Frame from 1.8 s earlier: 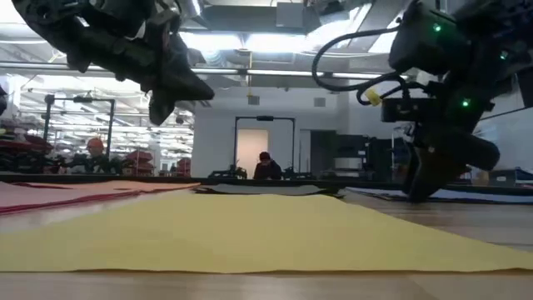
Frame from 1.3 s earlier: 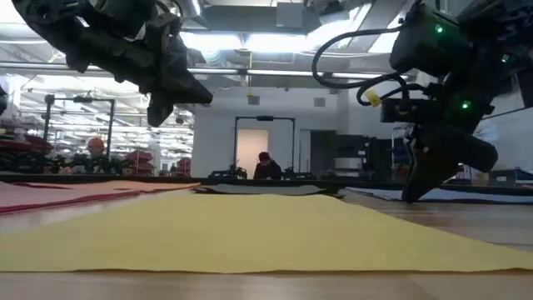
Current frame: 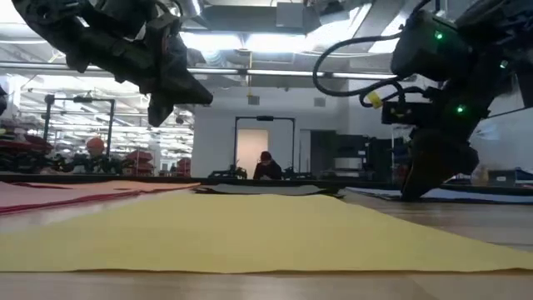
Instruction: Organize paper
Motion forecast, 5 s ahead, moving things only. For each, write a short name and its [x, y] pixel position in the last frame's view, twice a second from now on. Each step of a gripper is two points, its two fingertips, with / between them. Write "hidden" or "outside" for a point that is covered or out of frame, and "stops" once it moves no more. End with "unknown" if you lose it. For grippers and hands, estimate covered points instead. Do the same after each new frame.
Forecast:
blue paper sheet: [450, 194] [450, 194] [448, 193] [473, 172] [473, 195] [484, 211] [497, 216] stops
right gripper: [408, 201]/[404, 198] [408, 202]/[404, 199] [421, 189]/[416, 187] [483, 122]/[475, 118] outside outside outside outside outside outside [416, 188]/[408, 182]

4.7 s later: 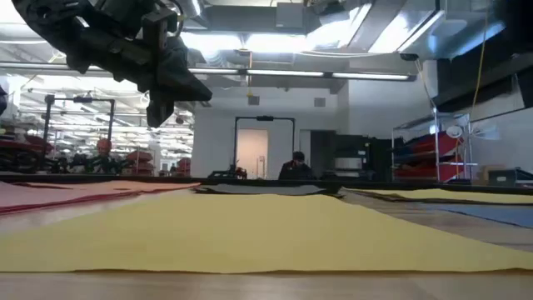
right gripper: outside [416, 188]/[408, 182] [383, 177]/[375, 170] [386, 187]/[376, 179] [388, 204]/[386, 194] [382, 202]/[381, 197] [386, 201]/[385, 197] [400, 201]/[397, 197] [404, 197]/[395, 189] [416, 202]/[412, 195] [414, 199]/[408, 194]

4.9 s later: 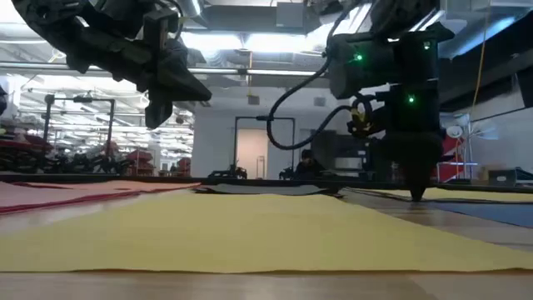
yellow paper sheet: [451, 195] [451, 195] [451, 195] [450, 195] [431, 191] [360, 173] [331, 186] [307, 215] [283, 227] [260, 234] [260, 234]
yellow paper sheet: [258, 236] [258, 236] [258, 236] [258, 236] [258, 236] [258, 236] [258, 236] [252, 238] [248, 242] stops
left gripper: [212, 93]/[209, 100] [212, 93]/[209, 100] [212, 93]/[209, 100] [212, 93]/[209, 100] [213, 84]/[210, 90] [219, 36]/[217, 40] [215, 43]/[215, 48] [212, 49]/[212, 53] [212, 52]/[212, 57] [200, 71]/[198, 76] [157, 103]/[148, 100]
right gripper: [416, 202]/[415, 197] [408, 191]/[390, 184] [414, 199]/[408, 192] [415, 198]/[413, 195] [382, 170]/[379, 167] [289, 92]/[286, 88] [198, 40]/[200, 37] [112, 33]/[114, 29] [79, 33]/[80, 28] [75, 55]/[80, 40] [223, 7]/[227, 2]

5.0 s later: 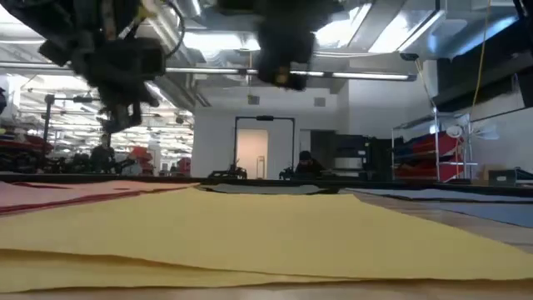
left gripper: [157, 103]/[148, 100] [123, 158]/[116, 154] [133, 176]/[127, 172] [130, 188]/[125, 186] [133, 196]/[130, 193] [142, 197]/[138, 194] [159, 195]/[155, 193] [157, 194]/[153, 193] [152, 195]/[149, 193] [153, 194]/[149, 193] [146, 195]/[142, 193]
right gripper: [223, 7]/[227, 2] [351, 143]/[346, 138] [382, 182]/[377, 178] [379, 197]/[377, 194] [371, 203]/[369, 200] [360, 202]/[358, 199] [357, 202]/[354, 198] [357, 202]/[354, 198] [362, 202]/[359, 199] [371, 203]/[368, 200] [369, 203]/[366, 200]

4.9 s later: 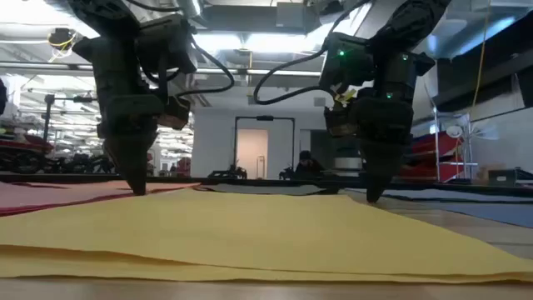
left gripper: [141, 196]/[137, 193] [167, 193]/[162, 192] [153, 194]/[149, 192] [161, 193]/[157, 191] [157, 185]/[153, 183] [158, 191]/[154, 190] [169, 187]/[165, 184] [152, 193]/[147, 192] [162, 194]/[158, 193] [163, 194]/[159, 193] [133, 189]/[127, 187]
right gripper: [372, 203]/[370, 200] [354, 200]/[351, 197] [353, 200]/[350, 197] [347, 198]/[344, 195] [350, 199]/[348, 196] [353, 200]/[351, 197] [357, 201]/[355, 198] [360, 202]/[357, 198] [347, 197]/[345, 195] [365, 203]/[362, 199] [413, 201]/[408, 197]

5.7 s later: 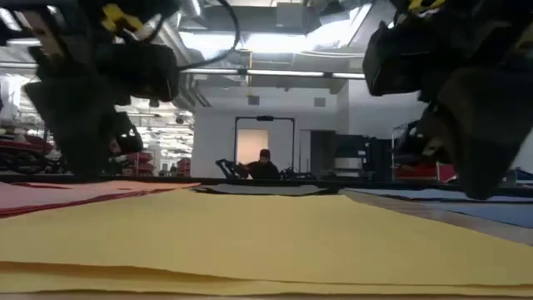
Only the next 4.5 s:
left gripper: [92, 182]/[83, 178] [44, 203]/[33, 201] [22, 209]/[11, 207] [40, 192]/[29, 190] [22, 215]/[7, 215] [34, 214]/[16, 216] [53, 213]/[34, 216] [57, 210]/[37, 214] [77, 178]/[60, 181] [117, 107]/[104, 108]
right gripper: [481, 199]/[472, 195] [512, 228]/[501, 223] [530, 242]/[519, 237] [531, 233]/[521, 228] [531, 247]/[527, 242] [531, 245]/[526, 241] [531, 238]/[521, 235] [531, 228]/[524, 223] [527, 173]/[523, 169] [516, 132]/[503, 129]

